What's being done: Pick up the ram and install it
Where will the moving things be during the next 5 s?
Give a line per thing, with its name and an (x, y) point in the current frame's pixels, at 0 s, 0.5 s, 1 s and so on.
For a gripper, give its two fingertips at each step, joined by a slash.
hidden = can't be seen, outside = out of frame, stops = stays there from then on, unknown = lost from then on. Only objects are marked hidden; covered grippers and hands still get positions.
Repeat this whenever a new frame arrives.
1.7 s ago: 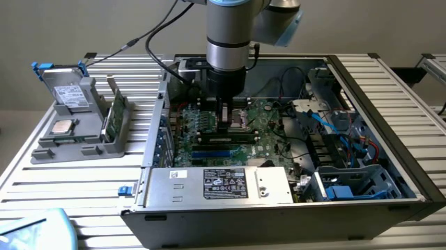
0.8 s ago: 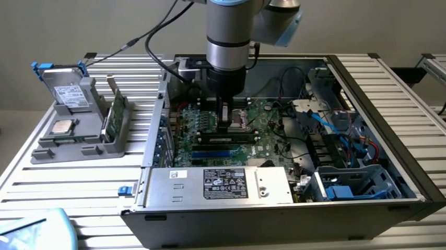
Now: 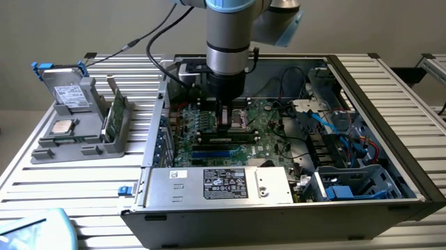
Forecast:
gripper: (222, 133)/(222, 133) (221, 133)/(221, 134) (221, 134)/(221, 135) (221, 135)/(221, 136) (221, 131)/(221, 131) (224, 125)/(224, 125) (229, 123)/(229, 124) stops

